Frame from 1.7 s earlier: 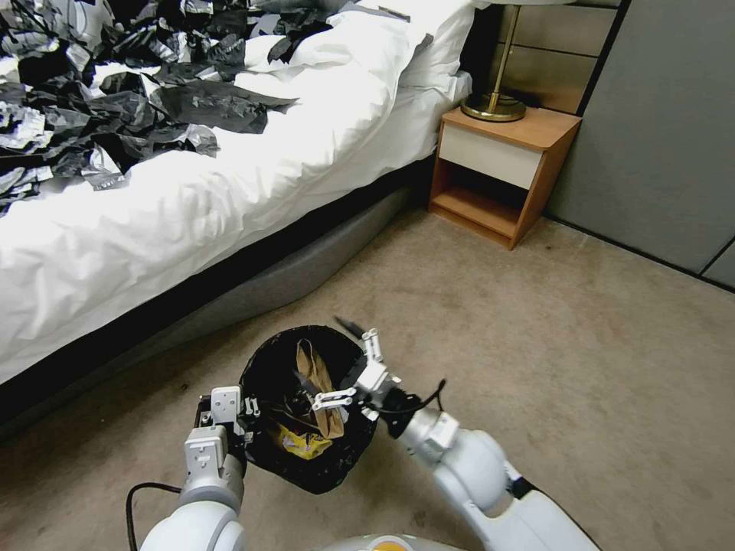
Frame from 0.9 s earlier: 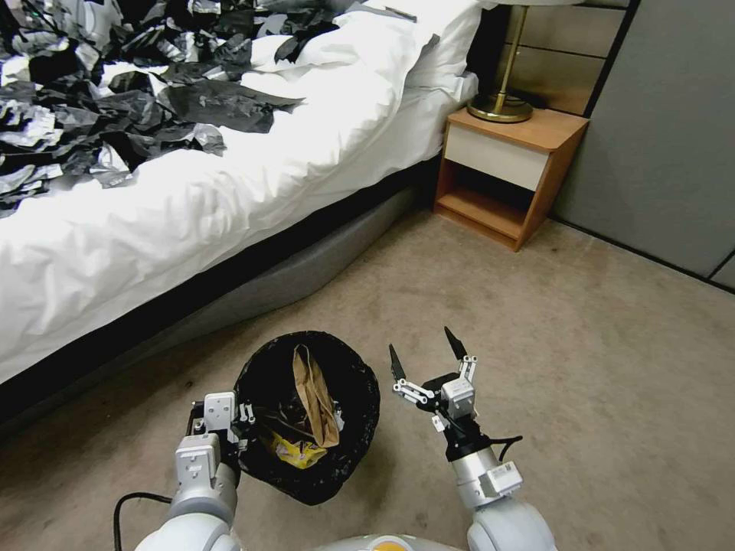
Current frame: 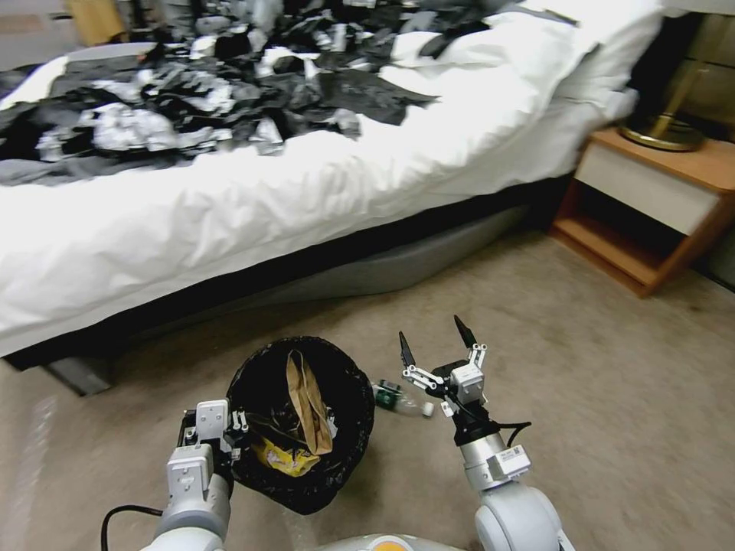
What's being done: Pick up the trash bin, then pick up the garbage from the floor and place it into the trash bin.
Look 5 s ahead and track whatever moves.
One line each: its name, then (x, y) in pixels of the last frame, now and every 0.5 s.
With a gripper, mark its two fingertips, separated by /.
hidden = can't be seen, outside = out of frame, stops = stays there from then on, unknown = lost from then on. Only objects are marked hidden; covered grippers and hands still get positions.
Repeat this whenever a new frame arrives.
plastic bottle with green label: (400, 398) (414, 401) (429, 403) (438, 404) (438, 404) (438, 404) (438, 404) (438, 404) (436, 401) (424, 370) (411, 332)
robot's right gripper: (454, 318)/(401, 335) (458, 313)/(406, 330) (446, 322)/(403, 345) (431, 352)/(397, 377) (447, 362)/(414, 383) (452, 367)/(419, 387) (459, 372)/(425, 389) (456, 394)/(424, 413) (452, 396)/(427, 412) (445, 396)/(435, 402) (440, 374)/(435, 376)

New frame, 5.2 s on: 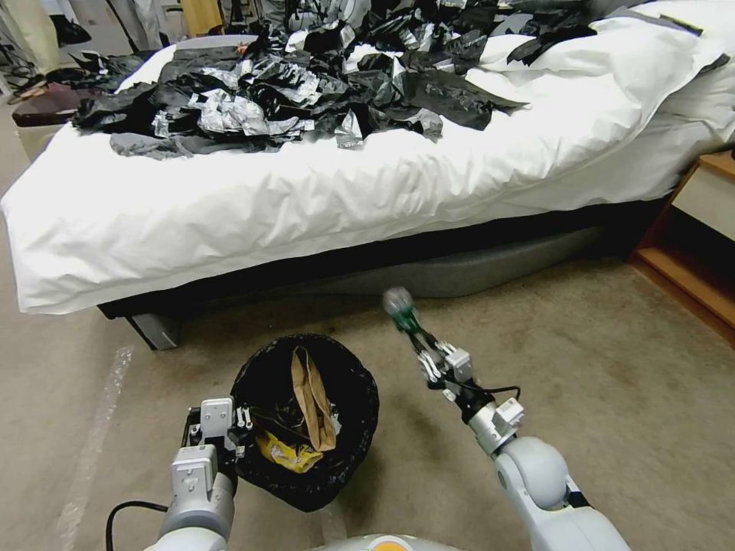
plastic bottle with green label: (405, 317) (331, 355) (303, 366) (314, 376) (335, 391) (343, 393) stops
robot's right gripper: (416, 331)/(410, 334) (324, 380)/(318, 389) (319, 369)/(314, 376) (333, 368)/(307, 398) (346, 361)/(311, 406) (403, 279)/(347, 319) (474, 292)/(417, 311) (469, 320)/(416, 334) stops

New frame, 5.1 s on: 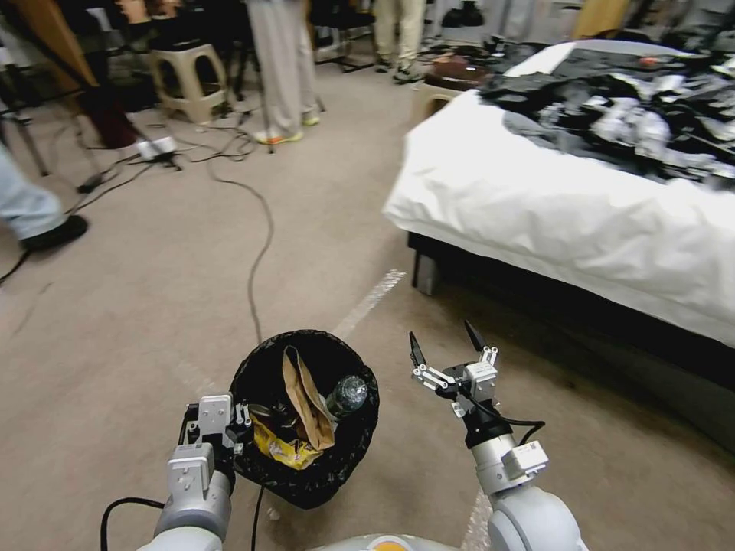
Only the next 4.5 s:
trash bin with black liner: (304, 418) (305, 420) (305, 418) (299, 414) (293, 411) (281, 411) (278, 407) stops
plastic bottle with green label: (345, 398) (346, 401) (346, 398) (339, 394) (332, 389) (314, 381) (304, 375) (300, 374) stops
robot's left gripper: (236, 386)/(238, 386) (237, 387)/(239, 386) (236, 385)/(238, 385) (233, 382)/(235, 382) (231, 379)/(233, 379) (225, 400)/(227, 400) (221, 405)/(234, 400) (200, 385)/(245, 370) (187, 374)/(250, 368) (187, 379)/(250, 374)
robot's right gripper: (465, 322)/(413, 335) (460, 322)/(408, 337) (459, 325)/(407, 340) (456, 328)/(404, 343) (456, 330)/(404, 346) (454, 336)/(402, 354) (446, 346)/(396, 366) (449, 343)/(398, 361) (463, 329)/(410, 340) (465, 332)/(412, 342)

